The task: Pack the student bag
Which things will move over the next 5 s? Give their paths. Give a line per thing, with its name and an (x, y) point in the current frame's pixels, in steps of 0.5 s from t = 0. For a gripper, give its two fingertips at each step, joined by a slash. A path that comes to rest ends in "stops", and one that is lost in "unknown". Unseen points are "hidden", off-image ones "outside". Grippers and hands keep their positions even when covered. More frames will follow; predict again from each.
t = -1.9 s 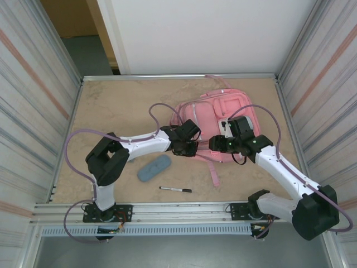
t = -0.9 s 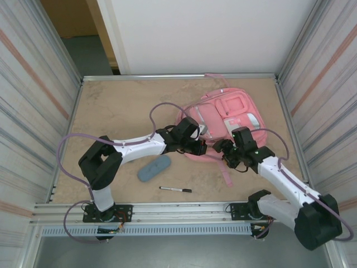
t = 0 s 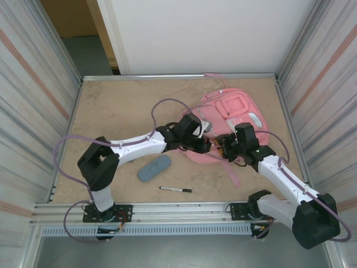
pink backpack: (223, 126) (221, 126) (210, 125) (216, 125) (220, 129) (217, 126) (205, 122) (197, 126) stops
robot's left gripper: (211, 147)/(212, 147) (207, 146)/(207, 146) (177, 130)/(178, 130) (198, 142)/(198, 142) (215, 149)/(215, 150) (193, 142)/(193, 142) (210, 145)/(210, 145) (217, 149)/(217, 150) (205, 147)/(205, 147) (183, 144)/(183, 144) (169, 136)/(169, 136)
robot's right gripper: (214, 141)/(217, 148) (211, 143)/(211, 145) (214, 140)/(214, 140) (225, 134)/(230, 144) (220, 145)/(224, 156) (226, 143)/(226, 144) (227, 127)/(233, 135) (215, 138)/(221, 146) (214, 140)/(215, 141) (216, 139)/(217, 139) (213, 139)/(214, 140)

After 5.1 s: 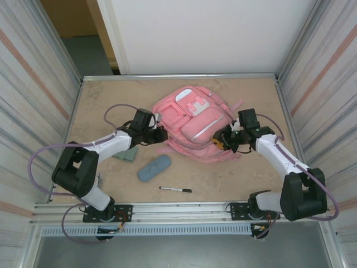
blue glasses case: (154, 168) (154, 168) (154, 168) (158, 170) (171, 161) (176, 158) (194, 152) (217, 144) (239, 137) (237, 137) (235, 141)
robot's left gripper: (167, 135)/(168, 135) (157, 142)/(165, 141) (148, 161)/(167, 164) (156, 165)/(168, 168) (172, 158)/(182, 159) (175, 154)/(183, 150) (177, 150)/(185, 145) (186, 142)/(198, 139) (188, 144)/(201, 140) (190, 142)/(197, 139) (196, 137)/(197, 137)
robot's right gripper: (211, 139)/(214, 142) (206, 140)/(213, 145) (201, 144)/(211, 147) (201, 144)/(211, 146) (188, 151)/(196, 153) (173, 167)/(183, 165) (175, 160)/(180, 159) (222, 133)/(227, 136) (231, 140)/(235, 143) (228, 139)/(232, 143) (225, 144)/(229, 148)

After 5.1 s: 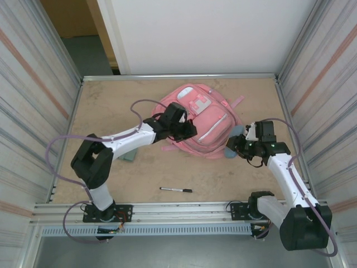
pink backpack: (197, 121) (197, 121) (197, 121) (197, 121) (198, 124) (199, 127) (201, 129) (200, 130) (198, 127) (196, 127) (184, 126)
blue glasses case: (234, 142) (240, 141) (247, 141) (248, 142) (240, 142) (231, 141) (222, 141) (207, 133) (203, 129) hidden hidden
robot's left gripper: (198, 132)/(198, 132) (202, 119)/(211, 117) (215, 131)/(221, 136) (213, 132)/(221, 139) (214, 131)/(221, 139) (213, 134)/(214, 134) (210, 115)/(210, 115) (211, 117)/(212, 117) (207, 115)/(207, 115) (206, 114)/(207, 114) (199, 111)/(200, 111)
robot's right gripper: (226, 144)/(230, 147) (229, 144)/(233, 148) (239, 141)/(243, 145) (239, 143)/(242, 147) (238, 144)/(241, 148) (236, 144)/(239, 148) (218, 145)/(222, 149) (199, 127)/(202, 132) (199, 126)/(204, 132) (194, 124)/(197, 128) (179, 117)/(180, 118)

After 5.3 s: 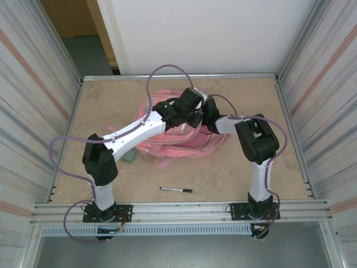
green wallet: (125, 152) (121, 153) (120, 154) (120, 154) (120, 154) (120, 154) (120, 154) (132, 164) (144, 183) stops
robot's left gripper: (198, 113)/(198, 113) (194, 111)/(194, 111) (193, 113)/(193, 113) (198, 113)/(198, 113) (193, 125)/(201, 129) (128, 144)/(139, 140) (112, 156)/(124, 148) (127, 169)/(138, 162) (134, 182)/(146, 179) (126, 186)/(130, 183) (133, 185)/(133, 185)
robot's right gripper: (175, 119)/(176, 120) (168, 119)/(169, 120) (169, 123)/(171, 125) (204, 115)/(207, 119) (230, 115)/(235, 120) (208, 129)/(215, 131) (195, 137)/(204, 137) (183, 142)/(192, 141) (161, 169)/(168, 167) (147, 183)/(152, 181) (143, 186)/(148, 185)

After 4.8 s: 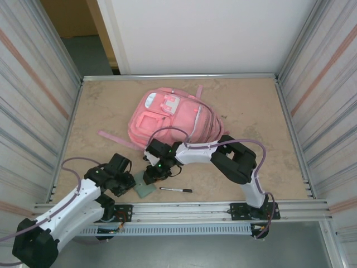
pink backpack: (176, 123) (176, 123) (176, 123) (176, 123) (176, 123) (175, 123) (176, 126) (179, 131) stops
green wallet: (143, 184) (141, 185) (174, 164) (220, 136) (247, 120) (243, 124) (230, 127) (204, 130) (188, 132) hidden hidden
robot's left gripper: (131, 186)/(133, 185) (133, 185)/(133, 185) (134, 157)/(137, 155) (176, 139)/(185, 142) (203, 129)/(213, 134) (200, 131)/(201, 132) (192, 120)/(193, 120) (184, 115)/(184, 115) (188, 116)/(188, 116) stops
robot's right gripper: (145, 185)/(150, 184) (141, 185)/(143, 185) (157, 158)/(158, 158) (224, 119)/(225, 120) (246, 121)/(247, 122) (243, 125)/(244, 127) (234, 129)/(235, 130) (201, 132)/(202, 133) (186, 127)/(187, 128) (170, 125)/(171, 126) (176, 123)/(180, 128)

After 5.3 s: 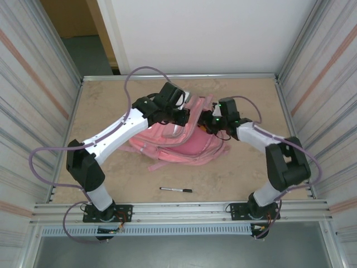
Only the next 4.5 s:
pink backpack: (178, 131) (178, 130) (178, 130) (178, 130) (178, 130) (180, 133) (179, 134) (180, 134) (182, 135) (184, 136)
robot's left gripper: (187, 116)/(187, 116) (185, 128)/(192, 129) (153, 145)/(162, 143) (146, 144)/(154, 141) (150, 144)/(150, 144) (157, 148)/(157, 148) (155, 151)/(155, 151) (157, 152)/(157, 152) (158, 153)/(158, 153) (160, 153)/(161, 153)
robot's right gripper: (193, 120)/(197, 125) (224, 124)/(231, 129) (202, 139)/(210, 139) (184, 153)/(192, 151) (188, 147)/(196, 146) (188, 133)/(196, 133) (171, 172)/(175, 161) (165, 169)/(168, 157) (166, 162)/(167, 161) (174, 160)/(174, 159)

